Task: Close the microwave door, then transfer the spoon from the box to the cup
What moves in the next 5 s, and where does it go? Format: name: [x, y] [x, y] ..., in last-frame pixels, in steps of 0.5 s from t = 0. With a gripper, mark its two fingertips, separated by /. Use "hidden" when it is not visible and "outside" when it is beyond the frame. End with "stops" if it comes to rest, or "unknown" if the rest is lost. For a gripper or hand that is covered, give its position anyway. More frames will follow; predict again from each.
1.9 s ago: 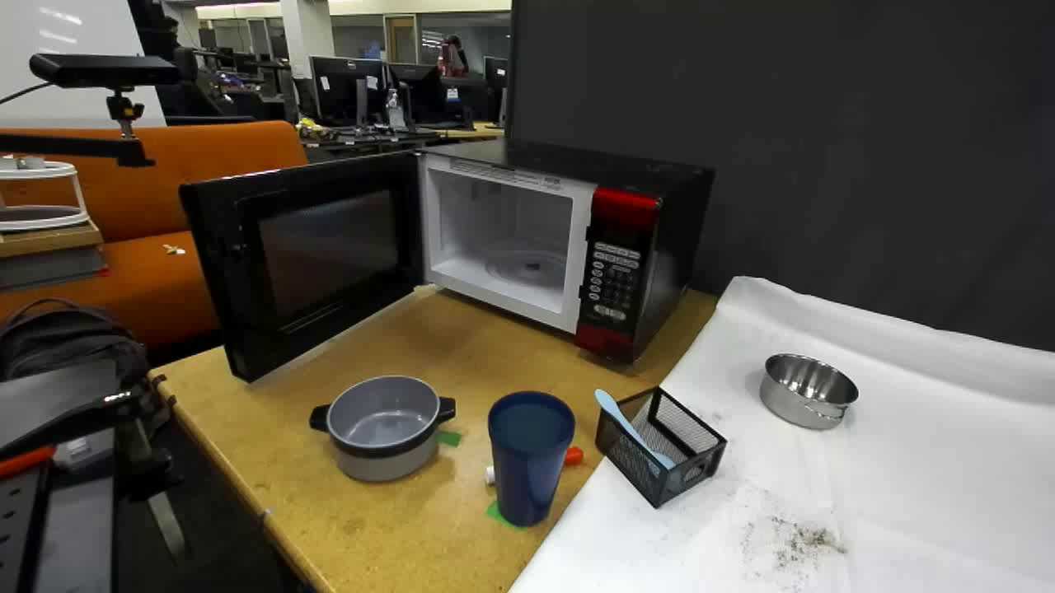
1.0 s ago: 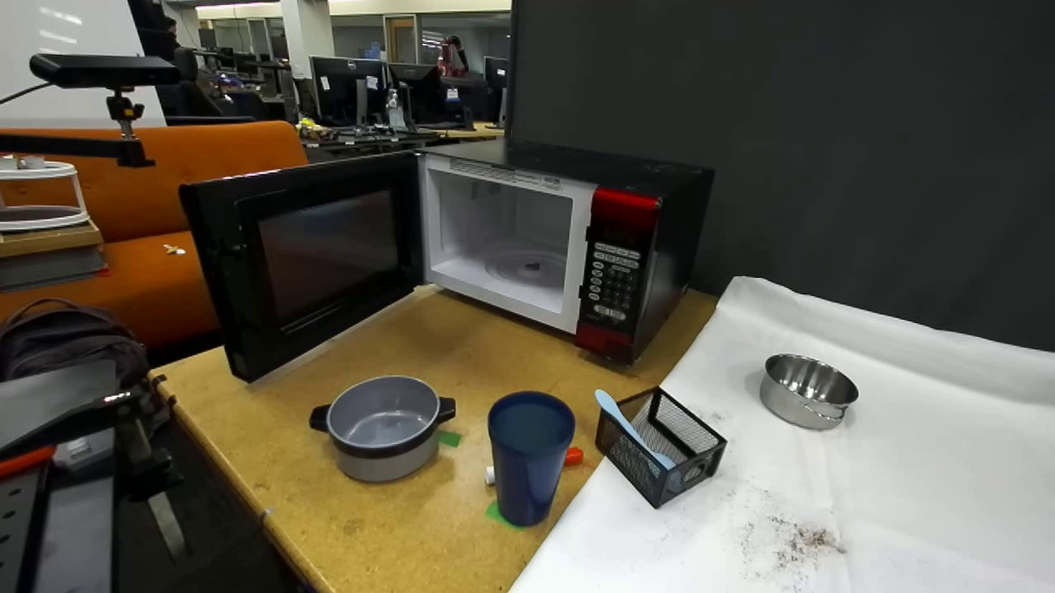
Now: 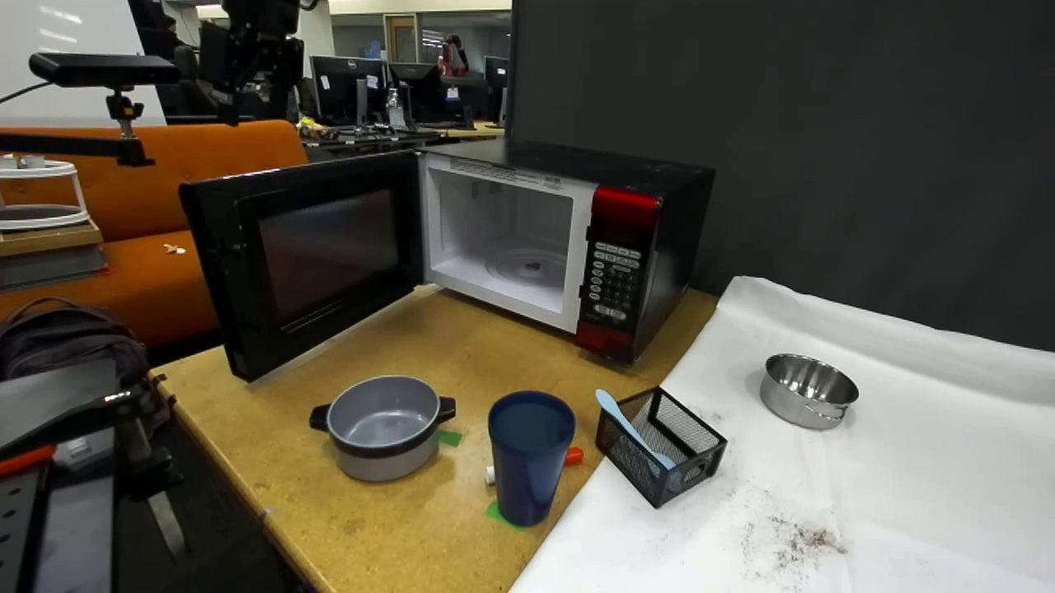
red and black microwave door: [308, 259] [311, 262] [383, 267] [448, 261] [470, 259] stops
black robot gripper: [232, 125]/[279, 120] [231, 185]/[289, 177] [309, 194]/[361, 184] [374, 179]/[417, 171] [374, 179]/[421, 170] [340, 181]/[400, 169] [317, 197]/[388, 176] [321, 212]/[392, 186] [341, 216]/[407, 187] [396, 234]/[445, 198] [425, 205]/[445, 196]

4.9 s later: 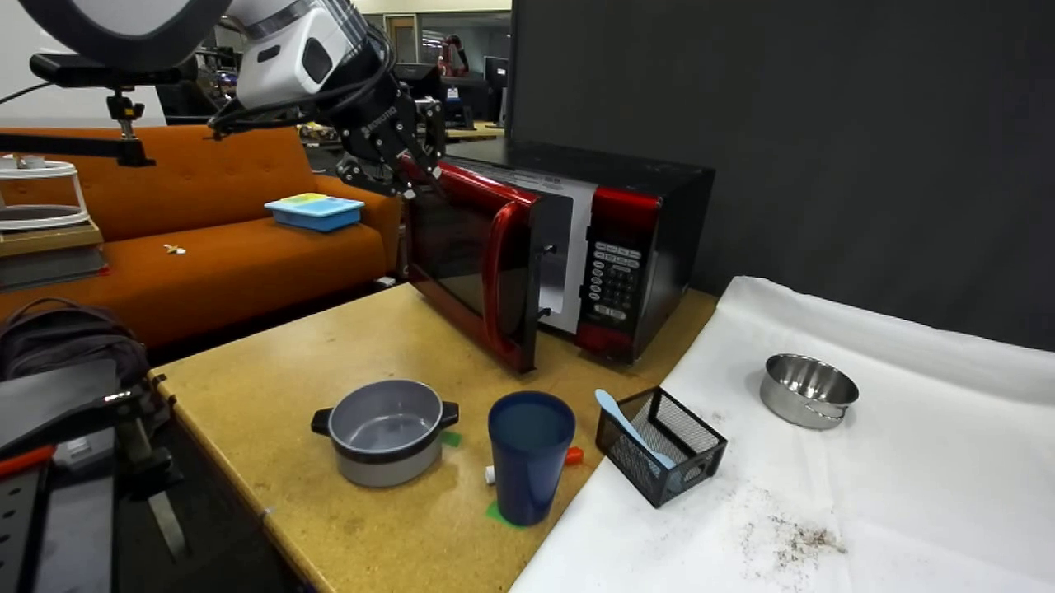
red and black microwave door: [470, 259] [470, 259] [477, 255] [485, 252] [491, 250] stops
black robot gripper: [424, 208]/[445, 198] [434, 191]/[444, 187] [464, 202]/[472, 199] [493, 214]/[501, 210] [495, 207]/[504, 204] [497, 206]/[505, 203] [497, 219]/[505, 216] [483, 228]/[491, 224] [454, 208]/[463, 207] [419, 188]/[440, 187] [391, 190]/[439, 185]

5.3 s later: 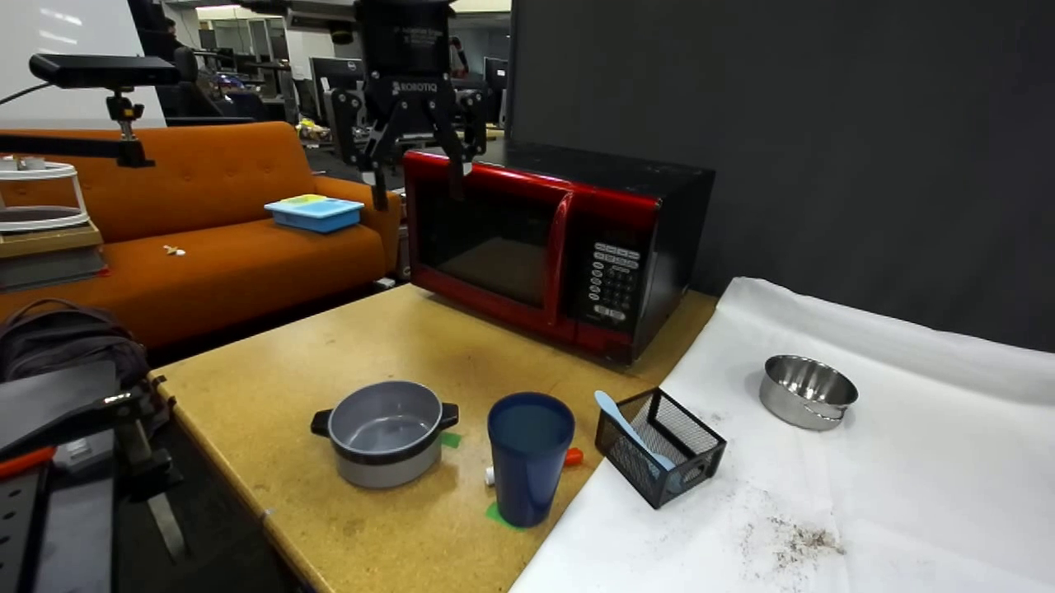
black robot gripper: [381, 209]/[458, 199] [372, 269]/[464, 241] [381, 298]/[458, 255] [392, 318]/[467, 263] [429, 296]/[499, 245] [481, 259]/[544, 218] [558, 317]/[618, 279] [570, 364]/[628, 326] [572, 407]/[628, 369] [574, 412]/[631, 375] [584, 420]/[626, 392]

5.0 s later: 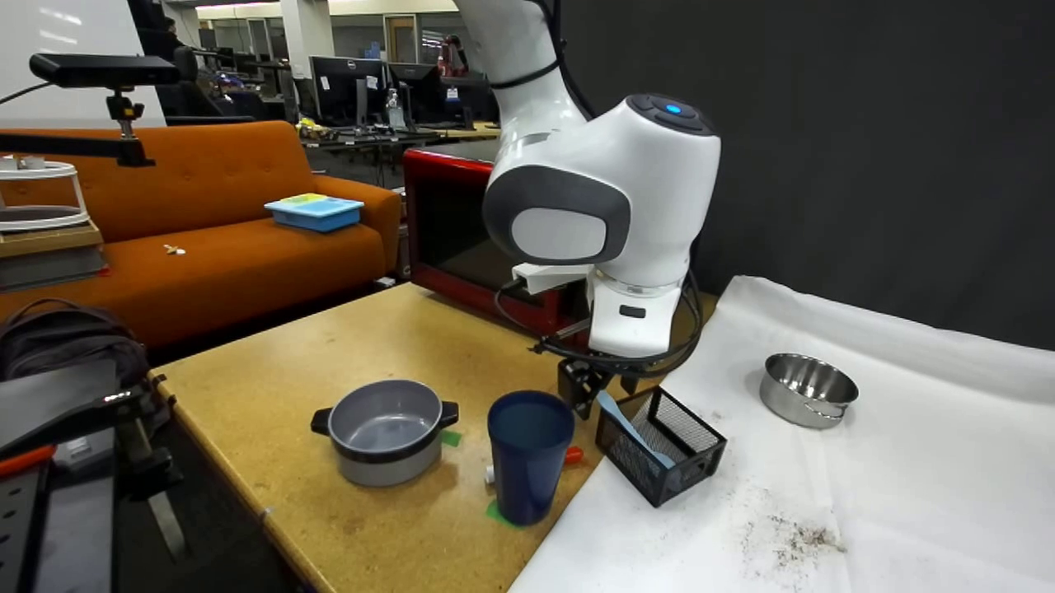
light blue spoon: [640, 440] [639, 412] [638, 383] [627, 350] [571, 304] [510, 301] [504, 329] [512, 364] [520, 400] [521, 424] [521, 445]
black robot gripper: [584, 420]/[626, 392] [589, 385]/[621, 364] [594, 349]/[616, 337] [589, 309]/[602, 302] [538, 254]/[551, 247] [480, 240]/[496, 233] [476, 270]/[493, 263] [486, 311]/[504, 303] [496, 352]/[515, 344] [492, 353]/[540, 335] [486, 348]/[568, 318]

